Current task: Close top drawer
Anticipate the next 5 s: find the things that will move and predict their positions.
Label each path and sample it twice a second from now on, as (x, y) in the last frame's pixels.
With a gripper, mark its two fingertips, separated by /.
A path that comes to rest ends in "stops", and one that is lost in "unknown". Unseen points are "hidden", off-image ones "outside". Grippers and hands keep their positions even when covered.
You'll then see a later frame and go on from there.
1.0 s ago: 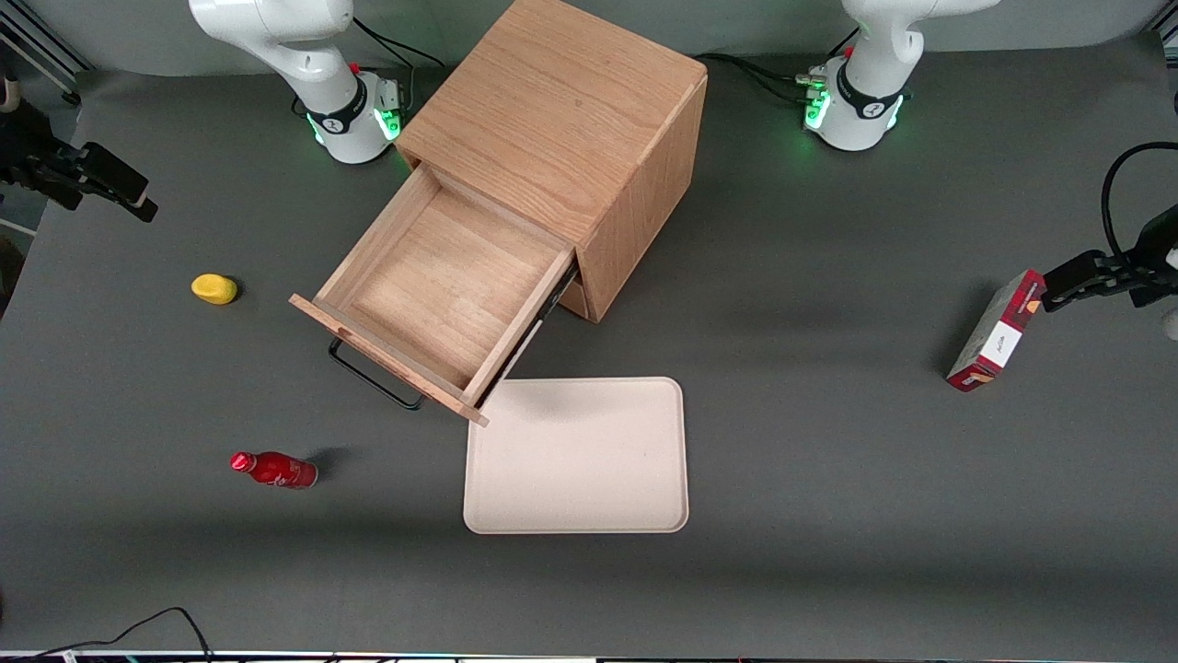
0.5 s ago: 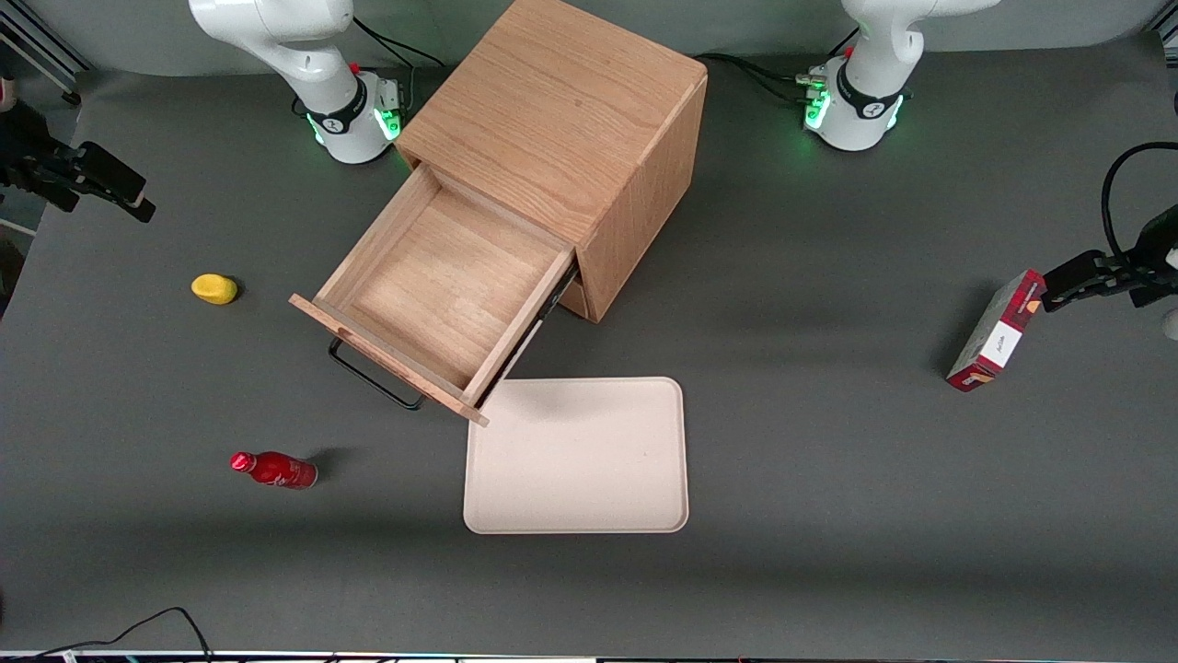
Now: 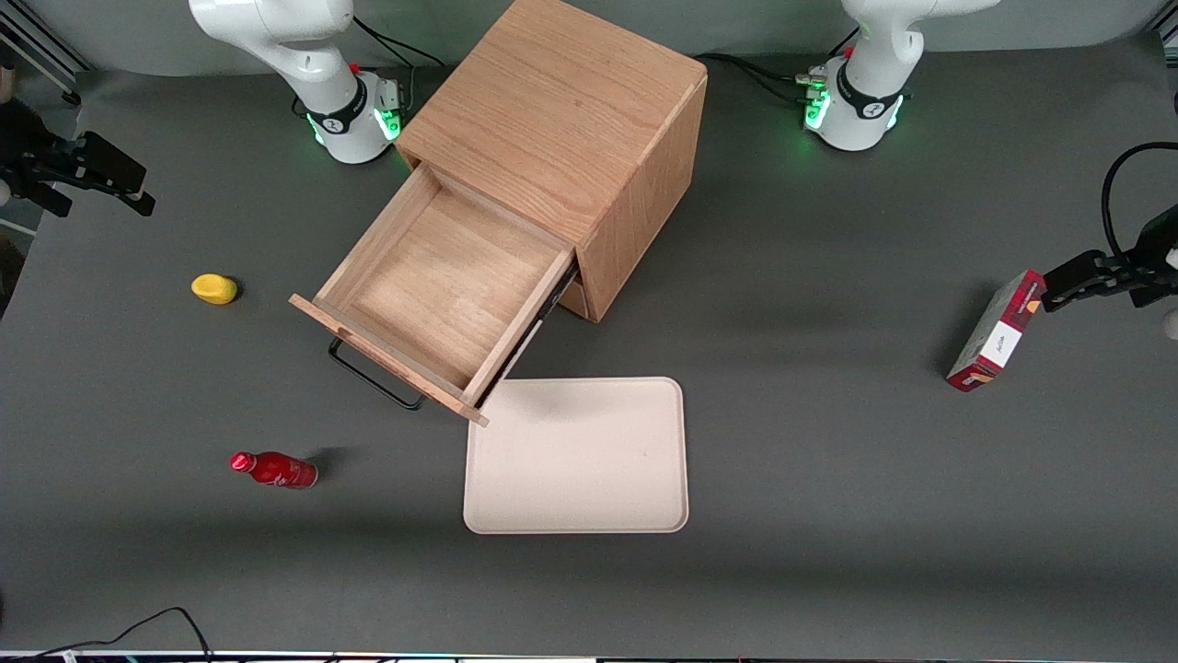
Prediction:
gripper: (74, 212)/(151, 210) (144, 258)/(222, 232) (212, 277)/(283, 237) (201, 288)/(269, 239) (244, 293)/(288, 234) (237, 299)/(277, 239) (242, 337)/(284, 281) (310, 401)/(346, 356) (330, 411)/(365, 369) (341, 409)/(376, 370) (349, 411)/(383, 373)

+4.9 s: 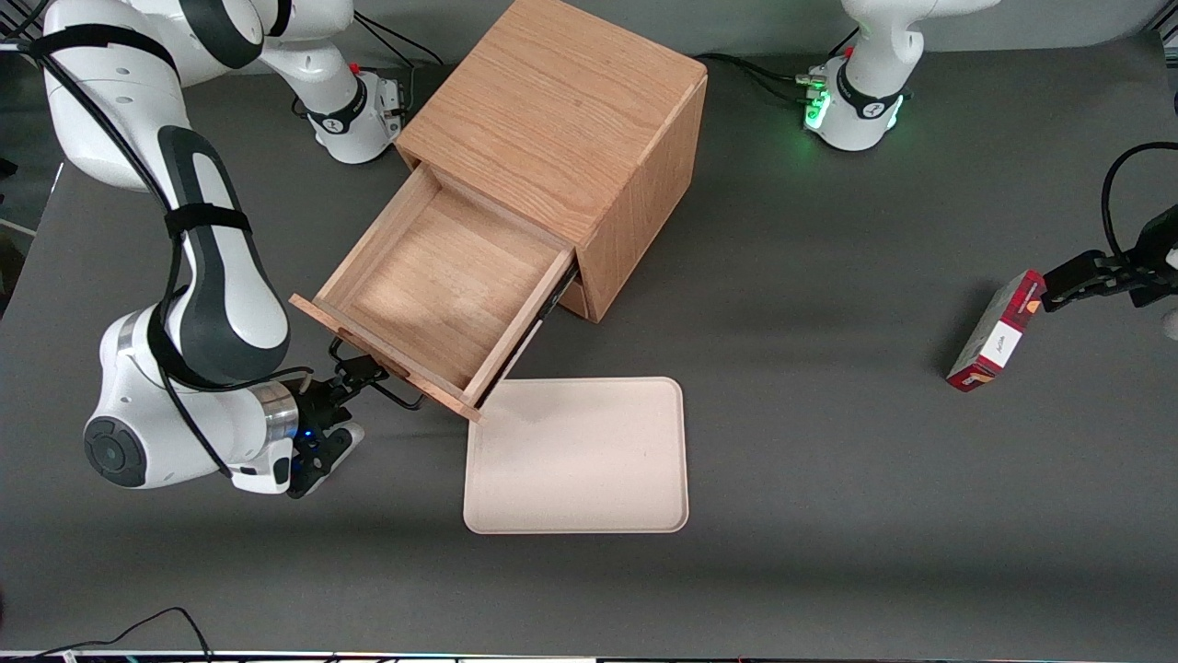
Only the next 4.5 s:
wooden top drawer: (445, 287) (453, 277) (470, 252) (492, 222) (512, 196) (532, 170) (540, 160) (545, 154) stops
gripper: (349, 411)/(383, 373) (353, 402)/(389, 367) (369, 365)/(405, 329) (391, 335)/(427, 301) (413, 308)/(450, 275) (429, 275)/(468, 243) (441, 254)/(481, 222) (443, 253)/(483, 221) (437, 247)/(479, 211) (348, 208)/(403, 164)

